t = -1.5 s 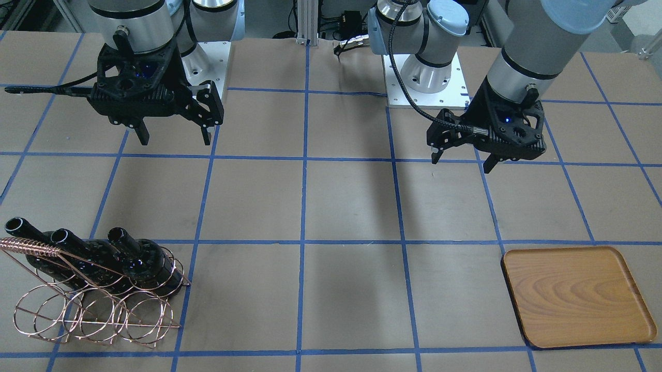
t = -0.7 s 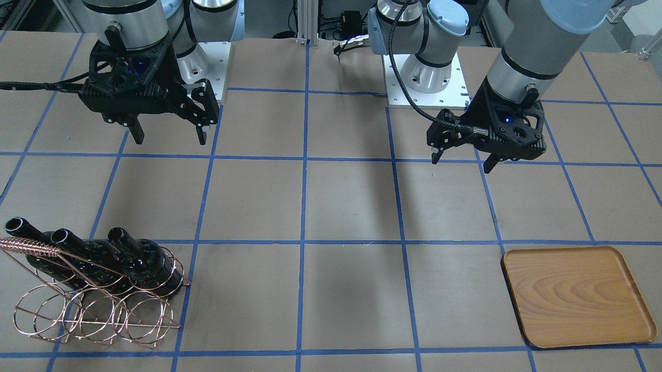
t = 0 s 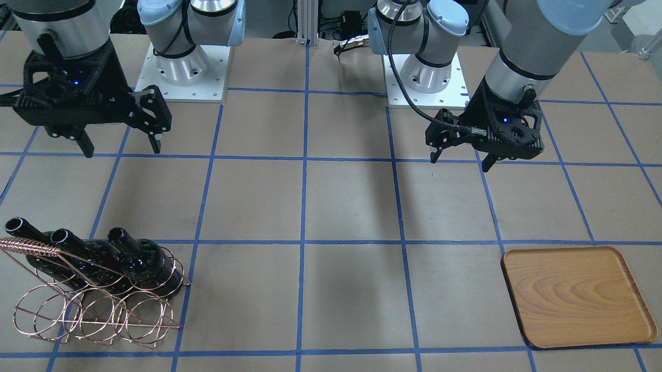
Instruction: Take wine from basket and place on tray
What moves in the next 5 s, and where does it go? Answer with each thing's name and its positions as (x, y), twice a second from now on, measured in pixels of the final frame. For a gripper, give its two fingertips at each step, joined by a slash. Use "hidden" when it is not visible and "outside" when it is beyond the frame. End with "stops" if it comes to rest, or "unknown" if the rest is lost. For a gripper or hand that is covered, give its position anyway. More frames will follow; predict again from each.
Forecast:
dark wine bottle: (99, 260) (99, 260) (99, 260) (99, 260) (99, 260) (99, 260) (99, 260) (99, 260) (97, 255) (91, 243) (85, 231)
robot's left gripper: (480, 169)/(433, 161) (479, 168)/(433, 160) (493, 151)/(443, 144) (483, 139)/(431, 131) (479, 138)/(426, 130) stops
robot's right gripper: (158, 150)/(97, 153) (103, 168)/(40, 174) (91, 211)/(32, 219) (98, 228)/(48, 236) (99, 235)/(56, 241) (98, 240)/(60, 244) (92, 250)/(56, 253) (90, 252)/(59, 255) (84, 251)/(65, 253) (80, 248)/(60, 250) (67, 221)/(45, 223)

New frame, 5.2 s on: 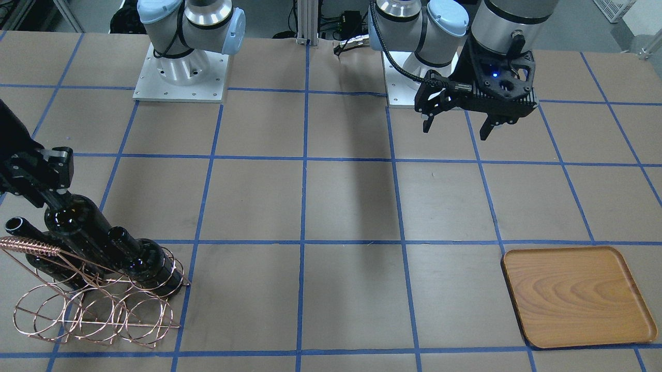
dark wine bottle: (83, 227) (133, 207) (184, 186) (241, 177) (289, 179) (306, 181) (321, 183) stops
robot's left gripper: (478, 137)/(426, 130) (479, 136)/(427, 129) (482, 136)/(430, 129) (489, 137)/(437, 130) (516, 133)/(464, 124) (523, 131)/(471, 122) (522, 130)/(470, 122) (515, 128)/(465, 119) (503, 128)/(454, 120) (447, 122)/(399, 116) (381, 120)/(335, 118)
robot's right gripper: (66, 202)/(44, 204) (75, 156)/(53, 158) (157, 141)/(137, 142) (249, 150)/(230, 150) (297, 151)/(280, 150) (316, 155)/(301, 154) (325, 160)/(310, 158) (335, 158)/(302, 155) (323, 157)/(274, 154) (230, 177)/(175, 171) (184, 166)/(124, 167)

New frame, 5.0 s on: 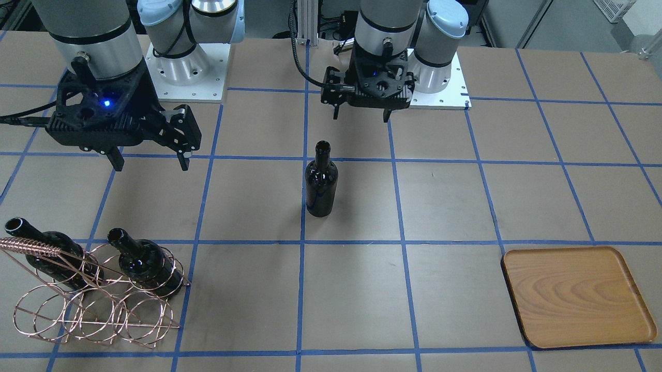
dark wine bottle: (321, 183) (321, 183) (321, 183) (321, 183) (321, 183) (321, 183) (321, 183) (321, 183) (376, 193) (431, 202) (490, 218)
robot's left gripper: (378, 122)/(332, 119) (347, 136)/(303, 134) (338, 149)/(298, 148) (335, 154)/(302, 152) (333, 162)/(301, 160) (333, 162)/(301, 161) (333, 160)/(303, 158) (329, 161)/(307, 160) (337, 159)/(322, 158) (404, 170)/(387, 167) (528, 194)/(510, 190)
robot's right gripper: (184, 165)/(124, 165) (186, 150)/(128, 151) stops

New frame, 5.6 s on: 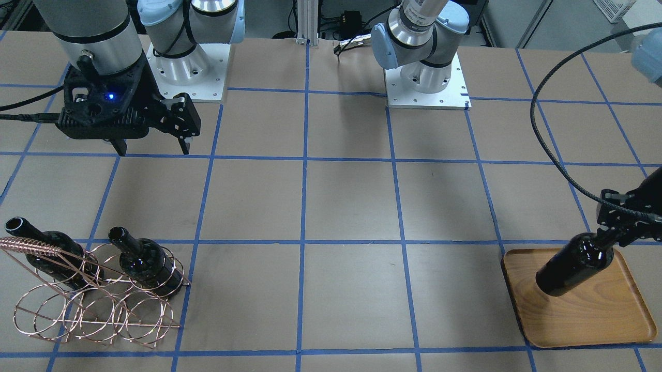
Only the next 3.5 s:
robot's left gripper: (617, 240)/(598, 234) (625, 257)/(607, 252) (623, 254)/(605, 249) (622, 257)/(597, 250) (646, 244)/(596, 232) (643, 194)/(592, 188) (504, 150)/(450, 149) (458, 136)/(404, 133)

